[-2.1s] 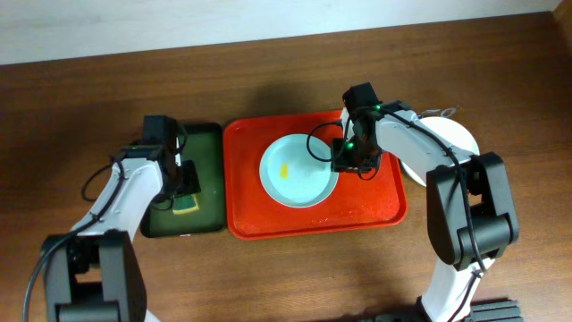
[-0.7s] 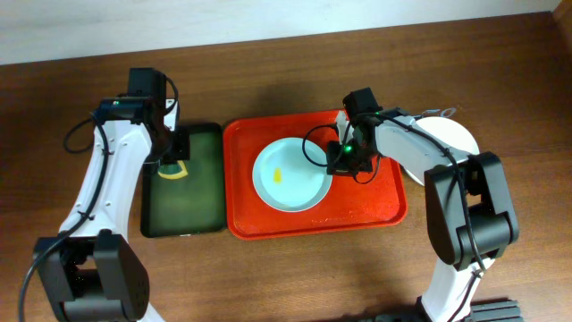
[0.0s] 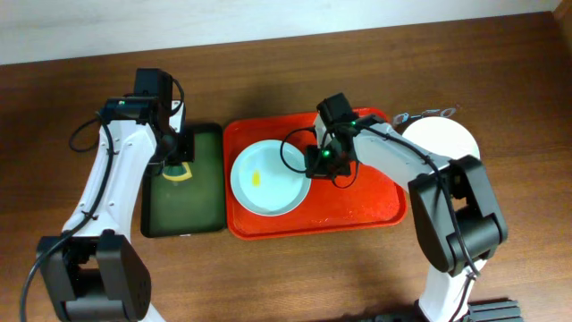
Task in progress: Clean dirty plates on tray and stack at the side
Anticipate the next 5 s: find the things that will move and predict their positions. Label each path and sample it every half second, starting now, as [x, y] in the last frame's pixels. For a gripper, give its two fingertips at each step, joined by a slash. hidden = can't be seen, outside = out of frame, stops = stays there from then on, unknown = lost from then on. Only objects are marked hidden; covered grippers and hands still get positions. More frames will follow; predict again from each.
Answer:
green and yellow sponge: [177, 167] [239, 158] [252, 169] [265, 180] [253, 182] [256, 171] [258, 180] [257, 177] [258, 185] [192, 182] [194, 185]
robot's left gripper: [179, 159]/[179, 159] [240, 157]/[240, 157] [250, 168]/[250, 168] [274, 178]/[274, 178] [255, 178]/[255, 178] [260, 163]/[260, 163] [274, 180]/[274, 180] [258, 175]/[258, 175] [262, 177]/[262, 177] [194, 178]/[194, 178] [114, 152]/[158, 133]

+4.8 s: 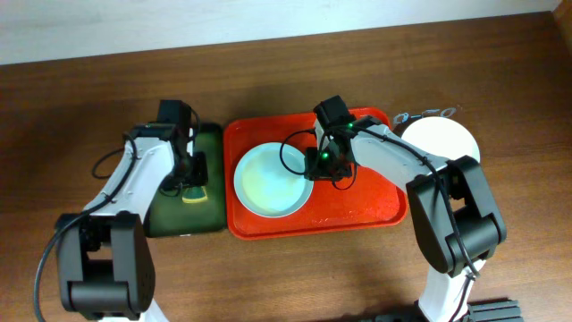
light blue plate: [273, 180] [271, 182] [223, 144] [180, 124] [213, 120] [367, 103] [438, 151] stops
robot's left gripper: [182, 184]/[200, 181] [85, 153]/[131, 128] stops
robot's right gripper: [305, 176]/[315, 177] [307, 179]/[307, 179] [271, 136]/[271, 136] [215, 113]/[215, 113] [225, 123]/[226, 123] [440, 111]/[440, 111] [469, 149]/[494, 168] [410, 144]/[446, 153] [394, 132]/[435, 131] [419, 194]/[485, 156] [402, 182]/[461, 165]

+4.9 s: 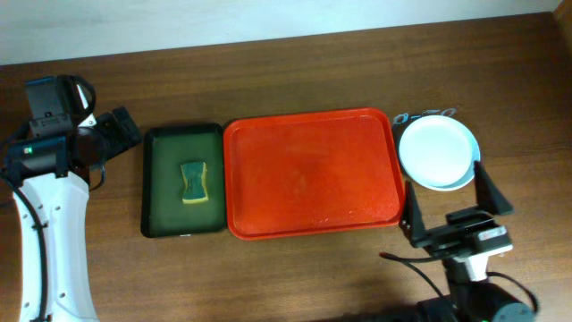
robot's left gripper: [85, 153]/[131, 129] [85, 153]/[131, 129] [85, 153]/[131, 129] [85, 153]/[131, 129] [85, 153]/[131, 129] [26, 209]/[95, 183] [57, 228]/[119, 217] [122, 211]/[168, 201] [135, 220]/[178, 209] stops
robot's right gripper: [410, 180]/[473, 162] [374, 196]/[418, 180] stops

